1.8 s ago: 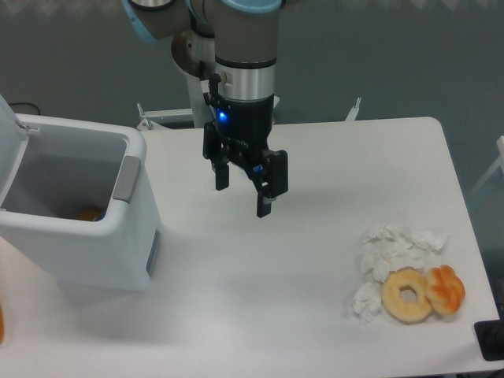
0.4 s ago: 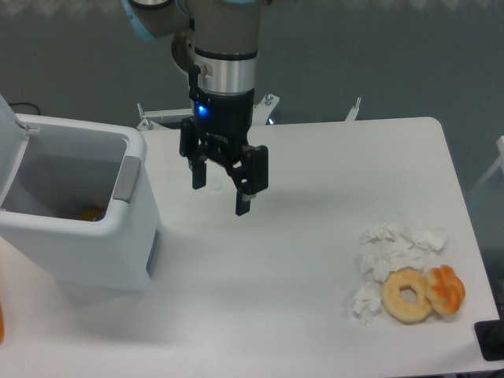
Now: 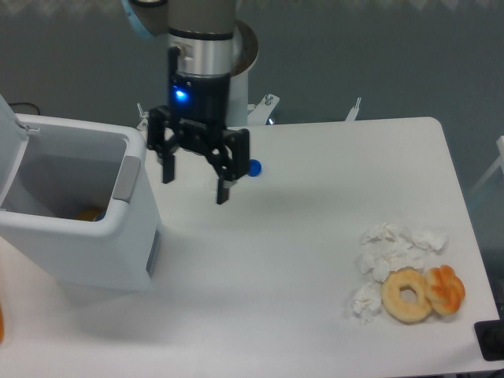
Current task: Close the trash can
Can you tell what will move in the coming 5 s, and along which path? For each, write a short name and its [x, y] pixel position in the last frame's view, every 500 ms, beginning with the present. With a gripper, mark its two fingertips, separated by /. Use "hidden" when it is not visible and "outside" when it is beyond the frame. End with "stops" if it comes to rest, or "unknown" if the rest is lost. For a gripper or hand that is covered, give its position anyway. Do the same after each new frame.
gripper: [225, 198]/[176, 180] [149, 188]/[92, 171] [103, 153]/[33, 133] [0, 101]/outside outside outside outside outside outside outside outside

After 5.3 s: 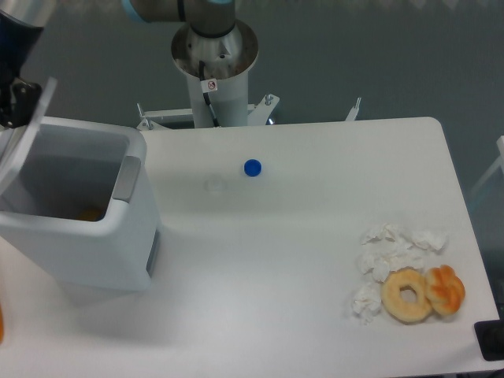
white trash can lid: [15, 140] [32, 151] [41, 157] [46, 161] [50, 164] [54, 167] [55, 168] stops
gripper: outside [21, 155]/outside [46, 165]/outside [62, 171]/[8, 137] [75, 179]/[23, 146] [84, 184]/[32, 152] [97, 188]/[45, 159] [99, 189]/[47, 160] [100, 190]/[48, 161] [100, 190]/[49, 161] [103, 191]/[52, 162]

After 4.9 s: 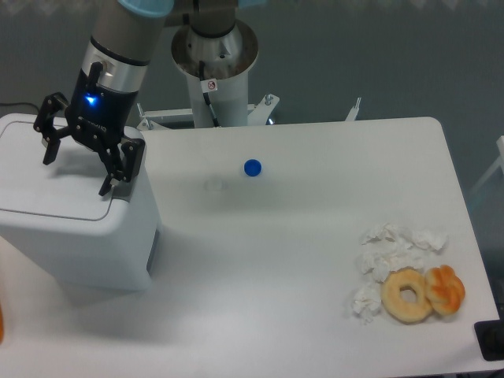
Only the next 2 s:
gripper: [103, 191]/[52, 162] [100, 186]/[49, 156] [204, 183]/[142, 164] [315, 190]/[258, 176] [400, 152]/[348, 140]

